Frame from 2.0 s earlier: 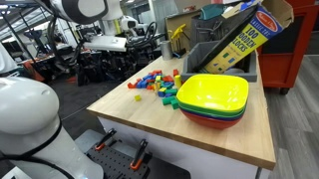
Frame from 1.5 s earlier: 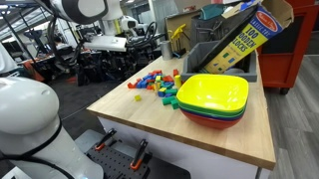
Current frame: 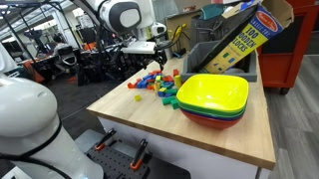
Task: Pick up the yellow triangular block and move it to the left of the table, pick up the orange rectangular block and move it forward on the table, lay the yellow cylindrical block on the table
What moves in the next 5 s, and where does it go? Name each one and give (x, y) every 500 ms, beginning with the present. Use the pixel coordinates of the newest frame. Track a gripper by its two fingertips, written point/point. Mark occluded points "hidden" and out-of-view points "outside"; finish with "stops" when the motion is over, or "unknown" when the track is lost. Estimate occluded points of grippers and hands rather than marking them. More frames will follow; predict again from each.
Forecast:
yellow triangular block: (138, 98) (138, 98) (138, 98) (138, 98) (138, 98) (138, 98) (137, 97) (137, 96) (144, 87) (159, 69) (169, 58)
gripper: (162, 70)/(147, 69) (162, 76)/(148, 74) (156, 82)/(143, 80) (147, 91)/(134, 87) (145, 94)/(132, 89) (144, 95)/(132, 90) (140, 99)/(133, 96) (138, 96)/(136, 95) (145, 88)/(142, 88) (163, 67)/(160, 66) (172, 55)/(169, 55)

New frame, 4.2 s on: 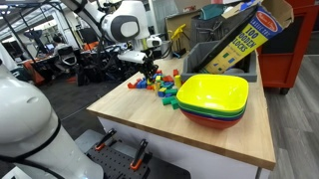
yellow triangular block: (149, 82) (165, 60) (171, 57) (173, 61) (175, 69) (178, 72) hidden hidden hidden hidden hidden
gripper: (151, 81)/(148, 80) (168, 59)/(165, 59) (174, 55)/(171, 55) (175, 60)/(172, 60) (178, 69)/(175, 69) (180, 70)/(178, 70) (187, 70)/(180, 71) (188, 59)/(174, 62) (182, 53)/(168, 55) (176, 59)/(162, 61) (169, 66)/(155, 67)

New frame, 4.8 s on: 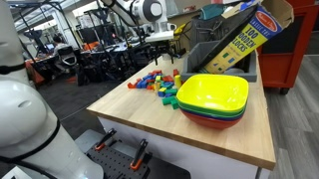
orange rectangular block: (152, 80) (152, 80) (152, 80) (152, 80) (152, 80) (152, 80) (152, 80) (153, 78) (157, 71) (164, 70) (168, 74)
gripper: (172, 63)/(158, 65) (165, 69)/(150, 70) (157, 72)/(142, 73) (151, 75)/(137, 77) (151, 76)/(137, 78) (152, 78)/(138, 79) (151, 80)/(144, 81) (151, 78)/(146, 78) (156, 69)/(151, 70) (164, 70)/(160, 70) (167, 73)/(163, 73)

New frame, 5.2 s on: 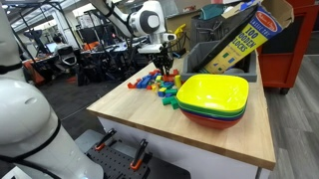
gripper: (168, 75)/(163, 75) (171, 77)/(167, 77) (176, 74)/(171, 74) (176, 77)/(172, 77) (182, 77)/(175, 78) (180, 68)/(168, 69) (174, 70)/(163, 70) (176, 77)/(165, 76) (181, 67)/(169, 71) (179, 71)/(167, 74) (175, 77)/(164, 78)

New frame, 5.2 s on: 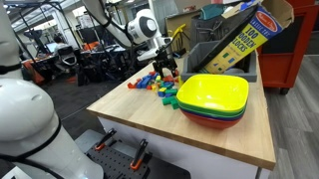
gripper: (174, 77)/(163, 78) (176, 77)/(165, 79) (179, 73)/(167, 75) (181, 77)/(170, 79) (178, 76)/(167, 77) (171, 76)/(160, 76) (172, 80)/(160, 80) (172, 76)/(160, 76) (162, 68)/(150, 68) (156, 63)/(142, 64) (151, 56)/(136, 57)

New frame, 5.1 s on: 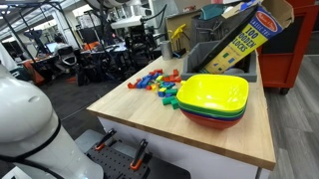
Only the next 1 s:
gripper: (150, 55)/(135, 56) (147, 48)/(132, 49) (143, 43)/(128, 45)

